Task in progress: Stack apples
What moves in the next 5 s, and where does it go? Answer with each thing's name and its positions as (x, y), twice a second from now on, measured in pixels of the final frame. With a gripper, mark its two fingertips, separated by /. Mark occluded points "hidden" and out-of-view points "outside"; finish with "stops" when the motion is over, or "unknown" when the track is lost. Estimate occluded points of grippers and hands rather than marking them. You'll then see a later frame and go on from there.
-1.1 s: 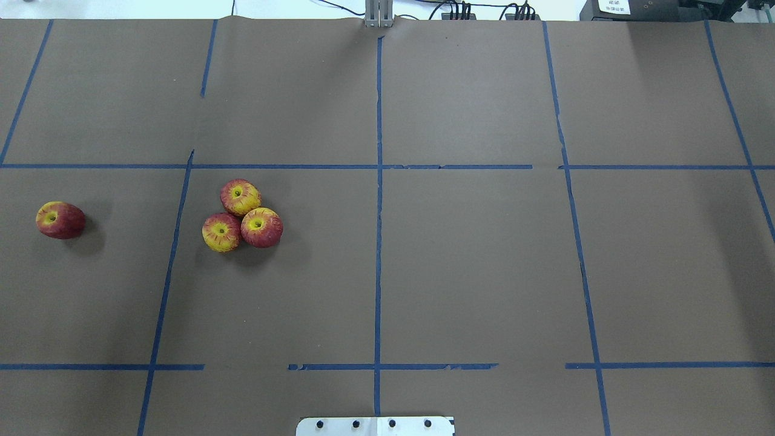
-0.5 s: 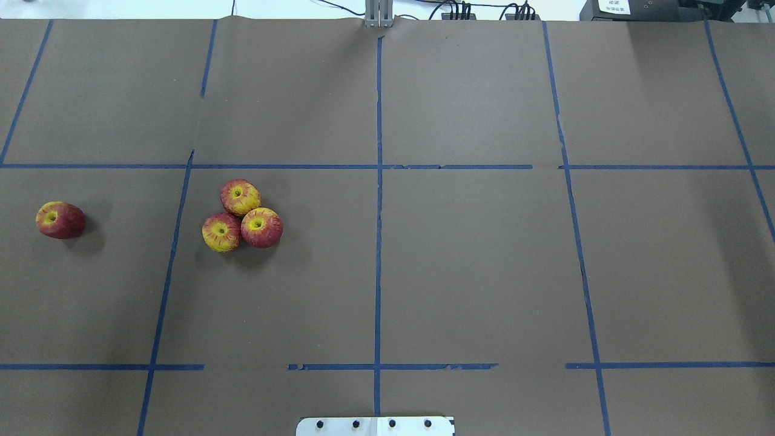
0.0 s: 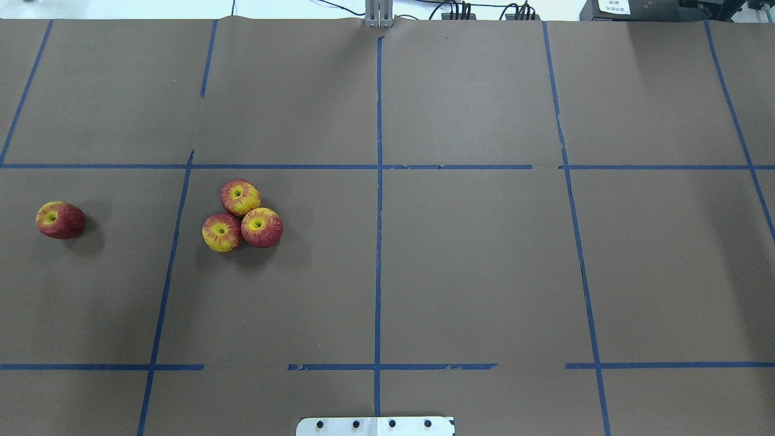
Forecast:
red-yellow apple: (61, 220) (61, 220) (61, 220) (61, 220) (62, 220) (63, 220) (68, 215) (97, 189) (146, 172) (196, 189) (222, 200)
robot's left gripper: outside outside (2, 182)/(46, 183) (31, 204)/(74, 204) (40, 217)/(83, 219) (45, 224)/(85, 226) (55, 220)/(87, 222) (81, 195)/(116, 195) (144, 172)/(180, 168) (196, 199)/(231, 193) (207, 208)/(242, 202)

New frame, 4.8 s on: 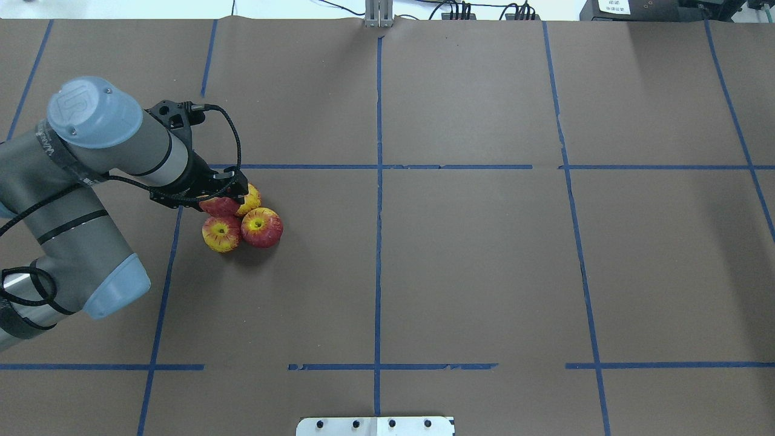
red-yellow apple: (220, 197) (224, 202) (227, 206) (229, 210) stops
robot's left gripper: (205, 206)/(240, 200) (210, 211)/(245, 205) (215, 216)/(250, 211) (214, 217)/(250, 211) (206, 213)/(252, 206) (168, 162)/(216, 152) (36, 116)/(89, 123) outside outside outside outside

